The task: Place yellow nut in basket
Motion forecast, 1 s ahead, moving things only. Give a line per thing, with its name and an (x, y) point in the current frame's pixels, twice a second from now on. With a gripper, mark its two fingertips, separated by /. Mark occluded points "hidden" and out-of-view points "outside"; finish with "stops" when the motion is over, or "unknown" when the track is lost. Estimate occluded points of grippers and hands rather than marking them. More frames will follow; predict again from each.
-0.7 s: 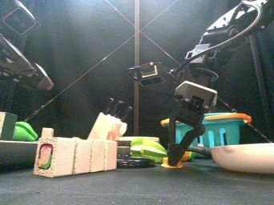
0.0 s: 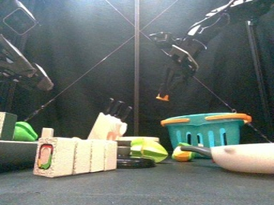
yellow plastic nut: (163, 98) (190, 110) (204, 128)
right gripper: (162, 98)/(164, 95) (188, 109)/(193, 108) (202, 128)/(207, 126)

